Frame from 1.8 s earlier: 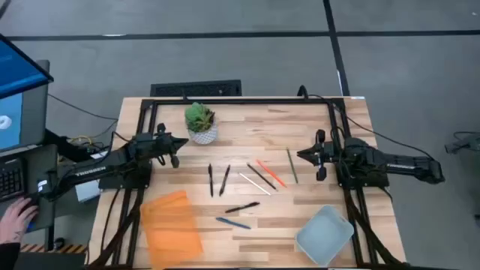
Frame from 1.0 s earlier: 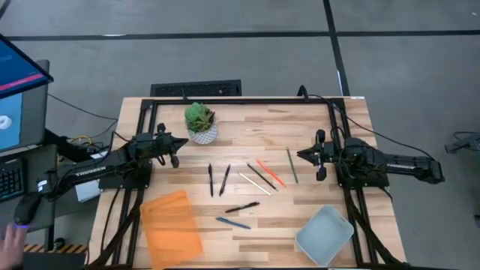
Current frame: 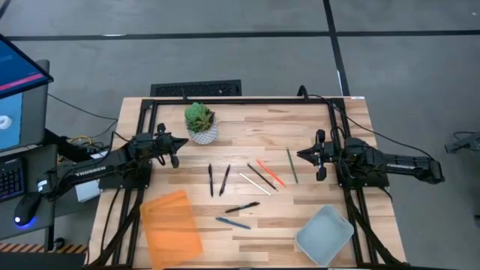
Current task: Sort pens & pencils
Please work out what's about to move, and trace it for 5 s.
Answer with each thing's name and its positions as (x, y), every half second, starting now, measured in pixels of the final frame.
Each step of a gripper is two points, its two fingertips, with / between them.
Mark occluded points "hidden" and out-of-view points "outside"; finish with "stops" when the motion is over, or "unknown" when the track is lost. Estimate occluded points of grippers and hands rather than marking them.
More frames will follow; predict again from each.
robot's left gripper: (189, 140)/(189, 140) (189, 140)/(189, 140) (189, 140)/(189, 140) (189, 140)/(189, 140) (189, 140)/(189, 140) (189, 140)/(189, 140) (189, 138)/(189, 138) (189, 139)/(189, 139) (189, 132)/(189, 132) (186, 122)/(186, 123) (194, 127)/(195, 128)
robot's right gripper: (297, 155)/(297, 153) (297, 155)/(297, 153) (297, 155)/(297, 153) (297, 155)/(297, 153) (297, 155)/(297, 153) (297, 155)/(297, 152) (297, 154)/(297, 152) (297, 154)/(297, 151) (301, 134)/(302, 132) (300, 126)/(302, 124) (288, 127)/(289, 125)

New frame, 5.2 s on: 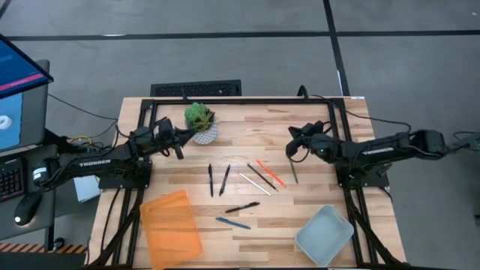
robot's left gripper: (196, 131)/(196, 132) (201, 142)/(201, 143) (204, 151)/(205, 152) stops
robot's right gripper: (288, 128)/(290, 127) (292, 135)/(294, 134) (291, 150)/(293, 149) (294, 153)/(295, 152) (297, 153)/(298, 152) (292, 163)/(294, 162) (290, 164)/(292, 163) stops

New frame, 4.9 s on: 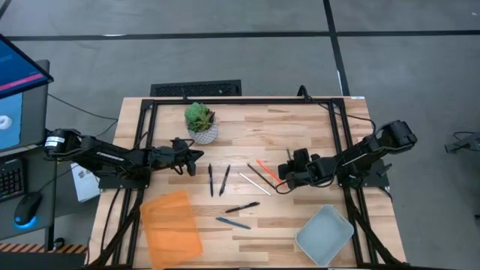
green pencil: (293, 166) (293, 166) (292, 166) (291, 165) (291, 165) (291, 165) (292, 165) (292, 165) (287, 157) (281, 149) (284, 156)
robot's right gripper: (287, 161)/(291, 160) (289, 161)/(293, 160) (289, 163)/(292, 162) (289, 164)/(292, 163) (289, 163)/(292, 161) (289, 163)/(292, 162) (289, 163)/(291, 162) (289, 163)/(291, 162) (284, 159)/(286, 158) (277, 141)/(280, 140) (279, 153)/(281, 152)

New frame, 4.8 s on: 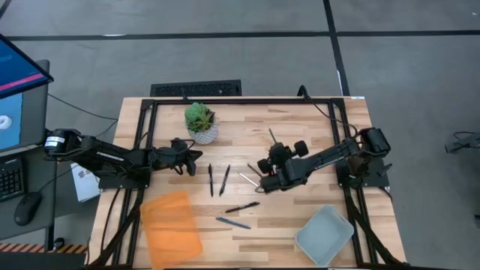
green pencil: (278, 146) (292, 171) (306, 196) (319, 221) (322, 223) (324, 225) (327, 229) (328, 229) (330, 231) stops
robot's right gripper: (276, 145)/(278, 143) (290, 171)/(292, 170) (312, 212)/(313, 209) (323, 224)/(324, 222) (328, 229)/(329, 226) (326, 227)/(327, 225) (325, 230)/(327, 229) (330, 230)/(331, 229) (331, 232)/(333, 230) (334, 233)/(336, 232) (330, 226)/(332, 225)

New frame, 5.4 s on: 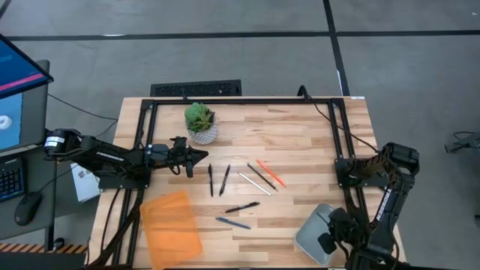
green pencil: (330, 227) (325, 232) (323, 233) (320, 234) stops
robot's right gripper: (328, 224)/(330, 222) (322, 220)/(325, 218) (306, 211)/(310, 207) (296, 186)/(300, 183) (290, 165)/(294, 162) (283, 170)/(287, 167) (282, 168)/(286, 165) (271, 180)/(273, 175) (272, 179)/(275, 175) (272, 175)/(275, 172) (272, 174)/(275, 171)

